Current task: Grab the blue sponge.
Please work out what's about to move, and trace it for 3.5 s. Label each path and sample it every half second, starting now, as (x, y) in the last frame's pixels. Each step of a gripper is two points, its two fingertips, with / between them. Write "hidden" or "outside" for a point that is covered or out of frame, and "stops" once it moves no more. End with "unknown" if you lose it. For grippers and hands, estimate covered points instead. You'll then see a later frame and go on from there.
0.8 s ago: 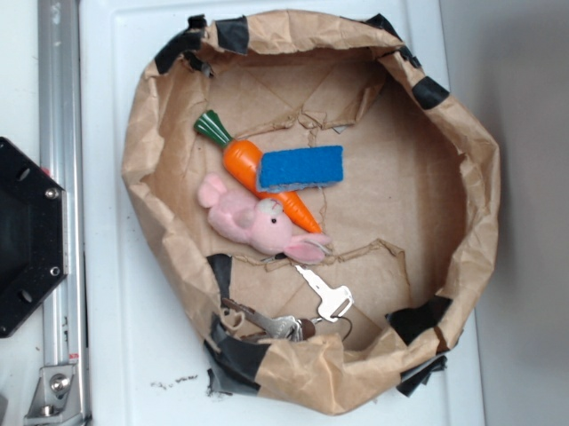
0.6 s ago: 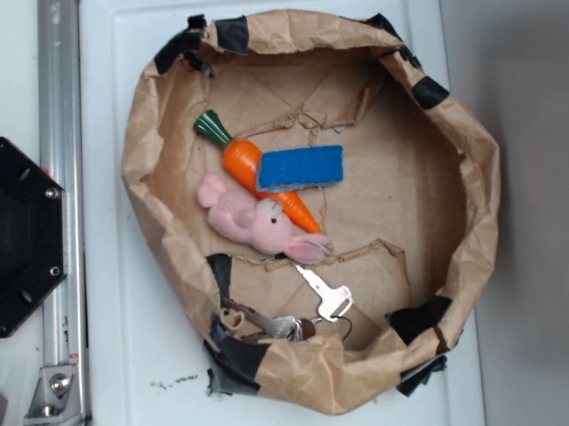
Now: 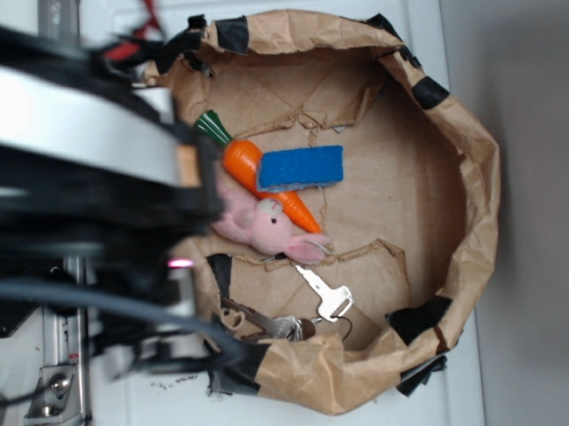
blue sponge: (300, 169) (300, 169) hidden (284, 186) (285, 186) (290, 191) (300, 203) (286, 192)
pink plush bunny: (258, 222) (258, 222) (240, 228) (233, 229) (234, 228) (235, 229) (236, 231) (230, 229)
orange toy carrot: (258, 174) (258, 174) (248, 174) hidden hidden (249, 176) (250, 181) (243, 174)
robot's right gripper: (176, 145)/(190, 269) (367, 118)/(377, 199) (322, 137)/(341, 210) (274, 105)/(306, 189) (271, 104)/(305, 186) (294, 138)/(325, 210) (298, 149)/(323, 209) (305, 138)/(322, 195)

